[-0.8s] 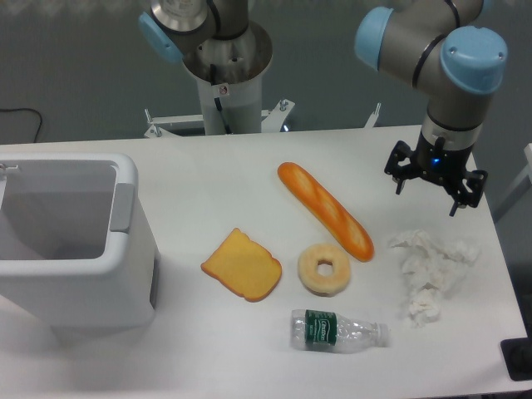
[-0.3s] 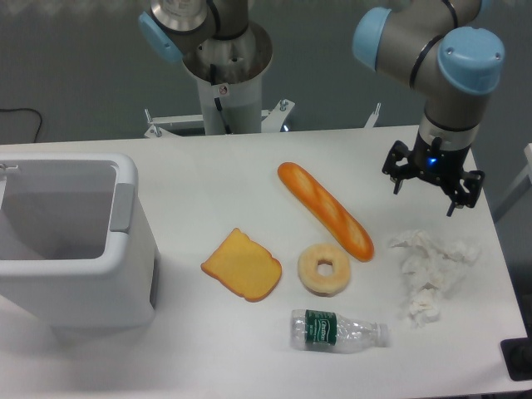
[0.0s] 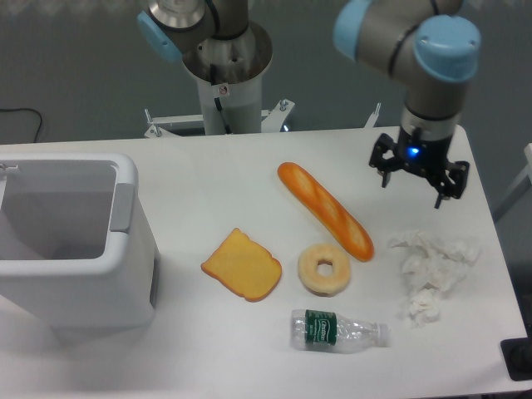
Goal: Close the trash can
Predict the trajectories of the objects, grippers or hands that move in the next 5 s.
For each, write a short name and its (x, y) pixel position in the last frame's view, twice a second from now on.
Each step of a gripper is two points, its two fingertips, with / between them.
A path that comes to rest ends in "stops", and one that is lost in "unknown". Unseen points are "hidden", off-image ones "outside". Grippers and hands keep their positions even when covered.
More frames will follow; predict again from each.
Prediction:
white trash can lid: hidden hidden hidden hidden hidden hidden hidden hidden hidden (3, 154) (27, 182)
gripper: (439, 200)/(390, 181) (389, 195)/(336, 184) (311, 179)/(256, 171) (206, 136)/(148, 128) (114, 128)/(54, 115) (41, 137)/outside (8, 130)/outside outside (2, 143)/outside (62, 157)/outside (114, 165)/(45, 161)

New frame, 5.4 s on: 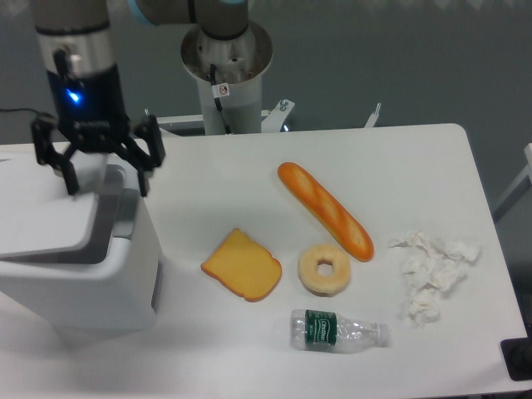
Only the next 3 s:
white trash can lid: (45, 204) (53, 211) stops
gripper: (141, 193)/(75, 192) (175, 215)/(112, 217) (179, 218)/(117, 219) (180, 215)/(117, 216) (257, 199)/(190, 209) (426, 197)/(366, 205) (479, 201)/(425, 191)

